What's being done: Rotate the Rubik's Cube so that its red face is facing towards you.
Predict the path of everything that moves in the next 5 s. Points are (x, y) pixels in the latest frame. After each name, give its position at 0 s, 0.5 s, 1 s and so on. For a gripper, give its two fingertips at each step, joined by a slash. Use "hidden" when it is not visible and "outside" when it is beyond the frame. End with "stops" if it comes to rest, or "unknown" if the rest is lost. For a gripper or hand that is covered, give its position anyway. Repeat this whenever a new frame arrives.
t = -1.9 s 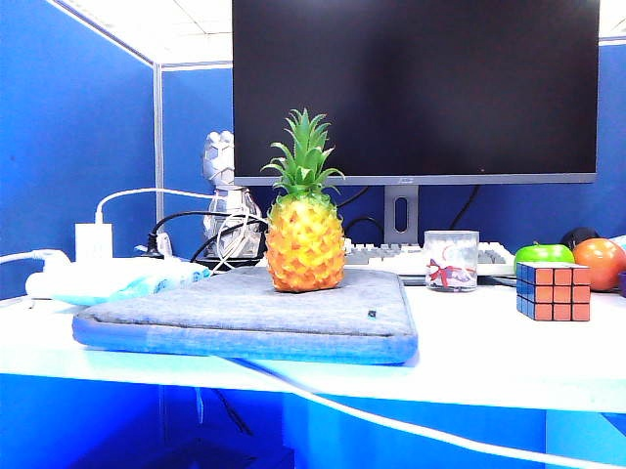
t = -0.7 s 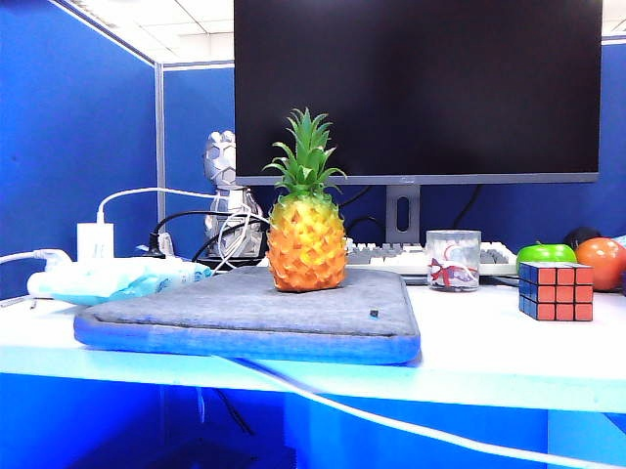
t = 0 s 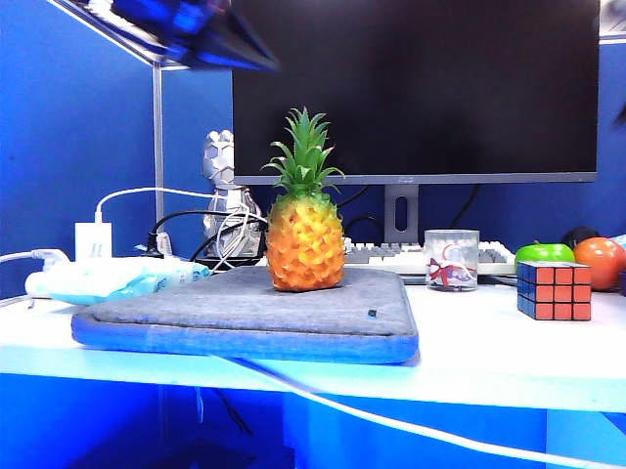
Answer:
Rubik's Cube: (554, 290) (554, 290) (554, 290) (554, 290) (554, 290) (554, 290) (551, 289) (546, 287) stops
robot's left gripper: (283, 76)/(283, 76) (353, 118)/(353, 118) (396, 119)/(396, 119) (440, 200)/(440, 200) (463, 218)/(463, 218) (470, 196)/(470, 196) (474, 229)/(475, 229) (507, 171)/(507, 171) (495, 133)/(495, 133) (469, 147)/(470, 147) (467, 149)/(468, 149)
robot's right gripper: (615, 120)/(615, 120) (590, 155)/(590, 155) outside outside (599, 261)/(599, 261) (539, 273)/(539, 273) (554, 281)/(554, 281) (572, 253)/(572, 253) (555, 207)/(555, 207) (498, 212)/(498, 212) (508, 267)/(508, 267)

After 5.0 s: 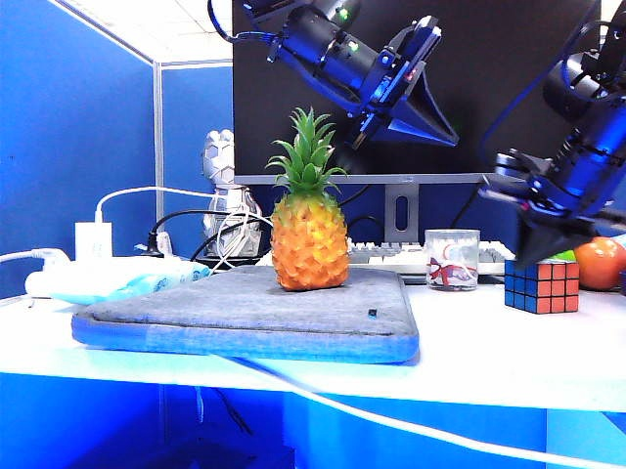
Rubik's Cube: (541, 285) (557, 284) (560, 283) (560, 283) (560, 283) (556, 283) (553, 282) (553, 282) (553, 282) (549, 283) (546, 284)
robot's left gripper: (467, 149)/(468, 149) (467, 152)/(467, 152) (463, 188)/(463, 187) (490, 246)/(491, 246) (519, 240)/(519, 240) (525, 195)/(525, 195) (525, 194)/(525, 194) (482, 199)/(482, 199) (467, 207)/(467, 207) (469, 205)/(469, 205) (473, 194)/(473, 194)
robot's right gripper: (508, 267)/(508, 267) (617, 274)/(617, 274) (601, 260)/(601, 260) (598, 229)/(598, 229) (591, 281)/(591, 281) (593, 306)/(593, 306) (576, 213)/(576, 213) (572, 220)/(572, 220) (556, 255)/(556, 255) (524, 255)/(524, 255) (503, 217)/(503, 217)

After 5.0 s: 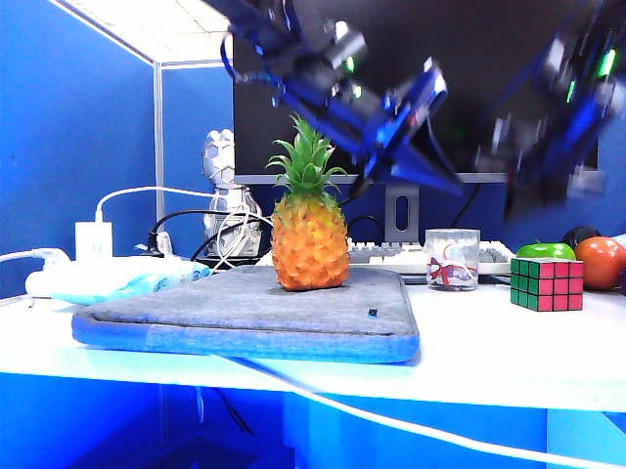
robot's left gripper: (473, 194)/(473, 194) (474, 158)/(474, 158) (472, 160)/(472, 160) (471, 162)/(471, 162) (461, 129)/(461, 129) (399, 40)/(399, 40) outside outside outside (95, 104)/(95, 104) (105, 95)/(105, 95)
robot's right gripper: (503, 217)/(503, 217) (544, 221)/(544, 221) (542, 256)/(542, 256) (546, 263)/(546, 263) (547, 132)/(547, 132) (621, 0)/(621, 0) outside outside outside outside outside

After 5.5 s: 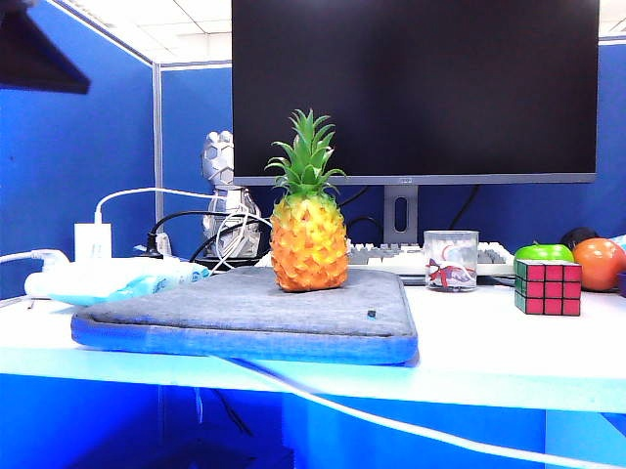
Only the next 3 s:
robot's left gripper: (89, 93)/(92, 93) (82, 133)/(82, 133) (82, 187)/(82, 187) (76, 205)/(77, 205) (34, 171)/(34, 171) outside outside

